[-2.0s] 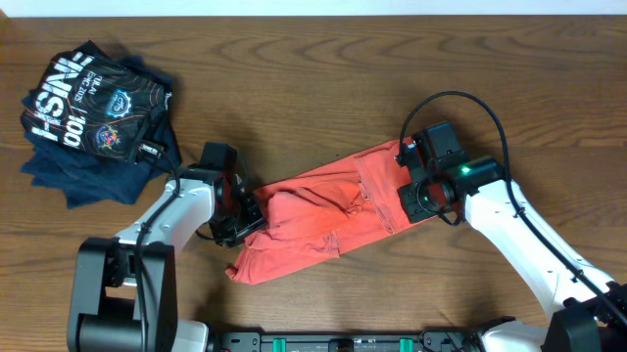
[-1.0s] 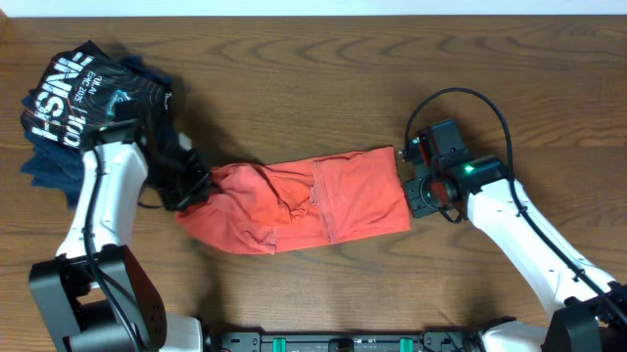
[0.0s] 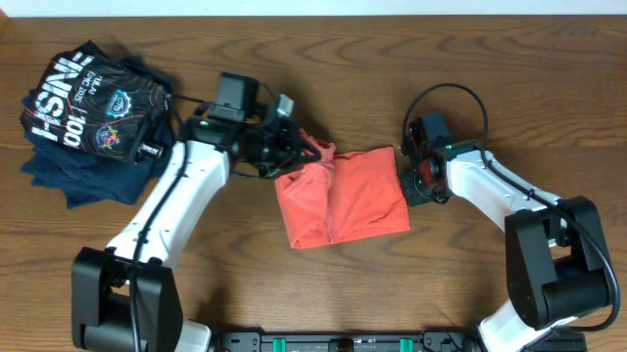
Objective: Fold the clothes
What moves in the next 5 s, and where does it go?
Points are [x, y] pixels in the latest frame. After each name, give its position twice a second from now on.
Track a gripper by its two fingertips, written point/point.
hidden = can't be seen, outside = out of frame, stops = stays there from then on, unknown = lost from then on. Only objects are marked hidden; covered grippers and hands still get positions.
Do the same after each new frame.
robot's left gripper: [322, 157]/[323, 156] [359, 168]/[360, 168] [373, 160]/[396, 157] [338, 132]/[359, 128] [276, 142]/[300, 133] [277, 161]/[301, 151] stops
robot's right gripper: [407, 195]/[423, 191] [406, 195]/[422, 191] [406, 195]/[422, 192] [422, 189]/[440, 187] [366, 190]/[382, 181] [367, 204]/[367, 204] [429, 216]/[431, 216] [388, 189]/[408, 185] [386, 197]/[397, 193] [380, 184]/[397, 179] [383, 192]/[389, 190]

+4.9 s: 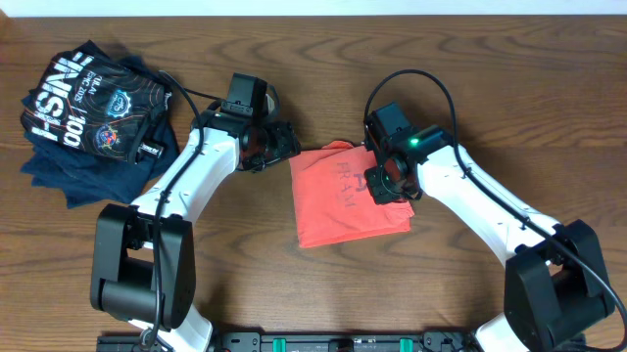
red t-shirt: [350, 194] [350, 194] [350, 194] [350, 194] [350, 194] [362, 195] [371, 196] [381, 194] [389, 194] [389, 196] [386, 200]
robot's left gripper: [277, 156]/[301, 147] [277, 156]/[301, 147] [279, 145]/[303, 136] [279, 143]/[303, 135] [278, 145]/[303, 137] [278, 147]/[302, 139] [281, 144]/[306, 137] [296, 140]/[322, 140] [309, 144]/[336, 147] [316, 187]/[341, 188] [311, 239]/[335, 236]
robot's right gripper: [381, 191]/[388, 189] [390, 195]/[390, 195] [423, 196]/[423, 196] [389, 190]/[399, 188] [383, 194]/[389, 193] [426, 201]/[426, 201] [430, 201]/[430, 201] [455, 184]/[458, 184] [449, 193]/[449, 193] [433, 202]/[433, 202] [426, 161]/[426, 161]

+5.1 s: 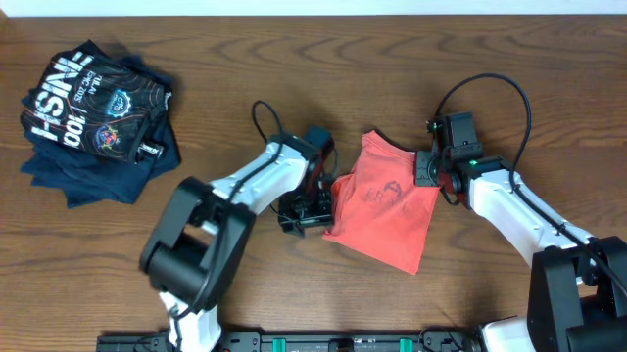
red t-shirt: [385, 201] [385, 201] [385, 201] [383, 197] [340, 157] [221, 88] [155, 89] [90, 90] [79, 95] stops
robot's left gripper: [305, 234]/[330, 231] [296, 154]/[333, 153] [340, 160]/[368, 165] [381, 185]/[389, 188] [328, 133]/[329, 133] [167, 57]/[170, 56] [57, 57]/[59, 56] [42, 97]/[69, 73] [20, 135]/[43, 98] [10, 145]/[28, 106] [139, 82]/[173, 60]
robot's right gripper: [426, 166]/[427, 167] [438, 171]/[447, 172] [462, 166]/[478, 168] [462, 170]/[477, 172] [466, 175]/[479, 176] [467, 178]/[479, 179] [467, 179]/[479, 181] [467, 180]/[479, 181] [466, 179]/[479, 181] [459, 176]/[486, 180] [431, 125]/[479, 130]

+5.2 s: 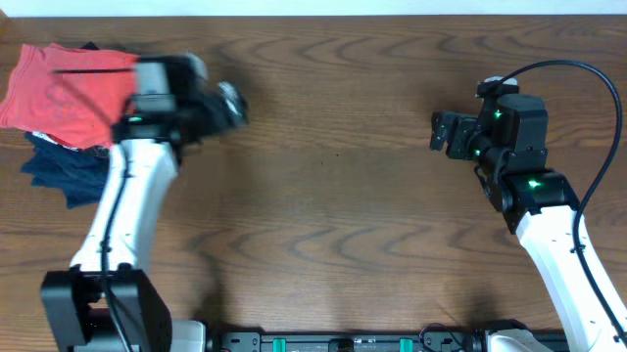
robot's left gripper: [206, 121]/[247, 108] [191, 181]/[241, 176] [166, 191]/[225, 192] [157, 205]/[217, 207] [166, 240]/[222, 240] [167, 254]/[223, 254] [167, 254]/[223, 254] [167, 254]/[223, 255] [167, 254]/[223, 255] [167, 254]/[223, 255] [163, 239]/[216, 232]
robot's right gripper: [435, 116]/[483, 122] [446, 167]/[497, 173] [479, 191]/[535, 202] [474, 234]/[529, 245] [473, 245]/[528, 257] [483, 240]/[536, 256] [472, 193]/[524, 199] [462, 196]/[518, 195] stops

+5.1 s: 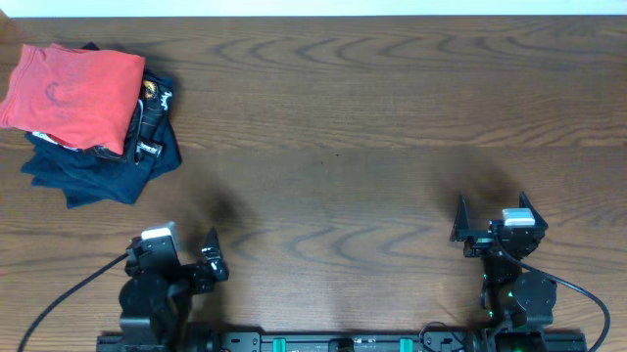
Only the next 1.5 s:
robot's left gripper: [165, 234]/[216, 227] [167, 194]/[219, 191] [172, 198]/[222, 196] [172, 198]/[222, 196]

